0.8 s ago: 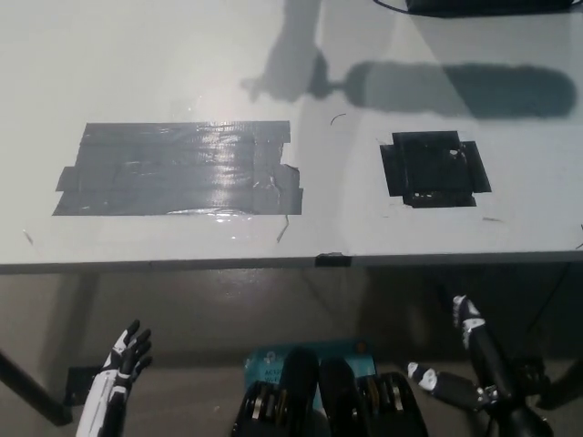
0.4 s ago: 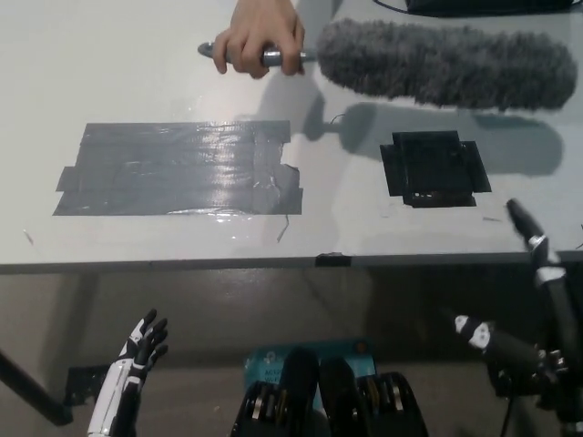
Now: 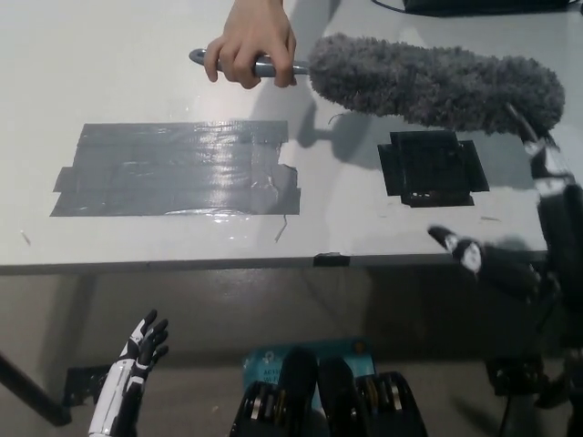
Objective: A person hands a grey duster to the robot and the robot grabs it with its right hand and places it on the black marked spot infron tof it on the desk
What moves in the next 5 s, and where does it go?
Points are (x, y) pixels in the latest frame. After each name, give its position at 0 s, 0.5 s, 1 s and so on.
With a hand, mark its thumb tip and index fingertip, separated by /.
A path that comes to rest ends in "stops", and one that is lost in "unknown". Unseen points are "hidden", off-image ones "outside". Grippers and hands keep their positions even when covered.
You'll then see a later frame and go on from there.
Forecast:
grey fluffy duster: (380, 78) (384, 89) (366, 91) (363, 75) (365, 68) (363, 81) (372, 98) (383, 93) (408, 63) (429, 79) (423, 131)
left robot hand: (165, 321)/(155, 311) (166, 320)/(155, 309) (166, 317)/(155, 306) (167, 313)/(156, 302) (167, 310)/(156, 299) (168, 309)/(157, 298) (168, 309)/(157, 299) (168, 309)/(157, 298) (170, 308)/(160, 297) (172, 306)/(162, 296) (172, 302)/(162, 292)
right robot hand: (431, 230)/(507, 105) (390, 135)/(420, 30) (360, 95)/(373, 13) (347, 107)/(363, 25) (349, 122)/(368, 36) (373, 131)/(386, 60) (398, 137)/(396, 74) (412, 128)/(395, 49) (442, 104)/(423, 13) (461, 121)/(449, 28) (443, 156)/(431, 73)
human hand: (293, 83)/(282, 86) (295, 94)/(286, 97) (281, 91)/(272, 97) (274, 82)/(265, 88) (277, 74)/(268, 76) (286, 81)/(277, 80) (294, 98)/(283, 99) (304, 58)/(295, 67) outside outside outside

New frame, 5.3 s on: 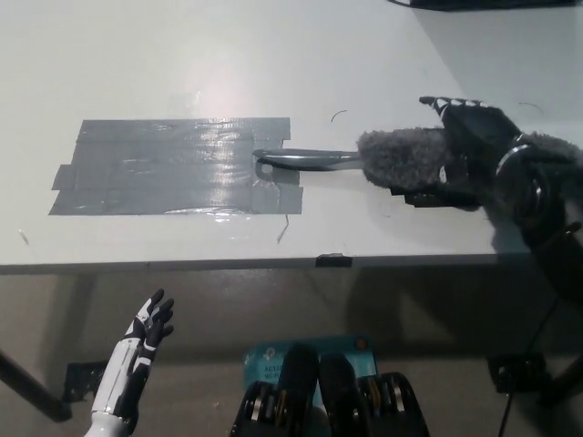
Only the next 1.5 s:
left robot hand: (172, 300)/(162, 290) (171, 301)/(161, 291) (171, 302)/(162, 292) (171, 323)/(162, 313)
right robot hand: (432, 177)/(420, 99) (457, 156)/(448, 79) (485, 169)/(475, 56) (424, 335)/(440, 228)

